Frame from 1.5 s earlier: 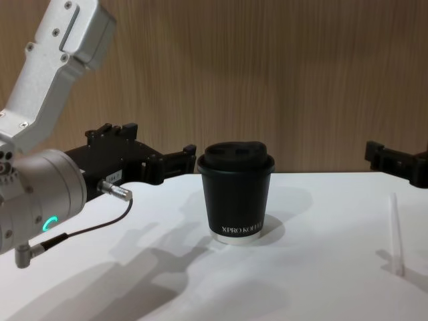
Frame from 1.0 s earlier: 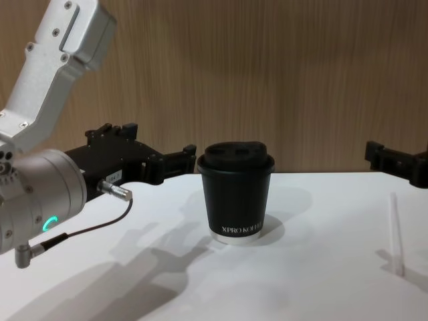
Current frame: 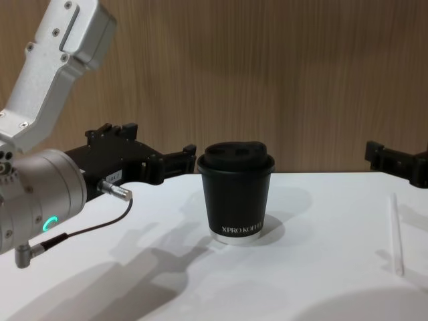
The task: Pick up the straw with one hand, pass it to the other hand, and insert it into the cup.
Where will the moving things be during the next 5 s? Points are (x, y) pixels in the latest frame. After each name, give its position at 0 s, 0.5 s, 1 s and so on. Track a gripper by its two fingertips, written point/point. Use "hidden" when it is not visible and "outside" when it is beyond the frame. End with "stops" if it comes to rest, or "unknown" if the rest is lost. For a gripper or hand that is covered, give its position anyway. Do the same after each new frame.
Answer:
right gripper: (368, 151)/(427, 148) (367, 155)/(427, 152) (366, 159)/(427, 155) (364, 169)/(427, 164) (366, 190)/(427, 185) (369, 206)/(427, 200) (371, 218)/(427, 213) (372, 229)/(427, 224) (374, 239)/(427, 234) (374, 246)/(427, 240) (381, 246)/(423, 242)

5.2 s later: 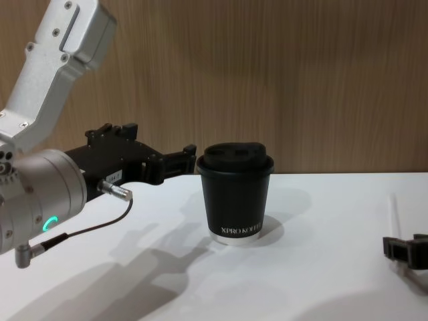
white straw: (397, 234) (380, 232) (373, 191) (373, 132) (372, 69) (372, 0) hidden hidden hidden hidden hidden
left gripper: (193, 159)/(134, 132) (193, 159)/(134, 132) (193, 159)/(134, 132) (193, 159)/(134, 132) (193, 159)/(134, 132) (193, 159)/(134, 132) (193, 159)/(134, 132) (194, 155)/(135, 130) (202, 135)/(144, 116) (224, 93)/(167, 85) (248, 41)/(194, 43)
right gripper: (386, 246)/(417, 243) (395, 247)/(407, 245) (398, 211)/(403, 209) (397, 156)/(402, 154) (393, 91)/(399, 89) (381, 8)/(387, 5) outside outside outside outside outside

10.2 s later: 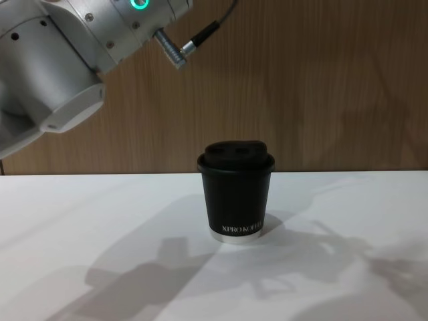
white straw: hidden hidden (293, 0) (271, 15) (249, 30) (228, 43) (222, 53) (218, 62) (220, 71) (220, 79) (223, 92)
left gripper: outside outside outside outside outside (243, 32)/(237, 31) (236, 44)/(230, 43) (232, 54)/(226, 54) (233, 63)/(227, 63) (233, 72)/(226, 71) (235, 86)/(229, 85)

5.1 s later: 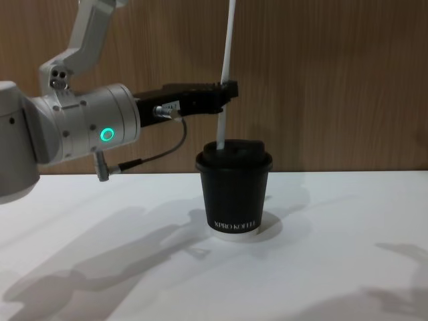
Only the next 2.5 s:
white straw: (223, 94) (217, 129) (216, 133) (215, 135) stops
left gripper: (235, 90)/(229, 88) (248, 100)/(229, 98) (243, 102)/(206, 101) (235, 127)/(190, 124) (224, 156)/(178, 150) (213, 179)/(167, 168)

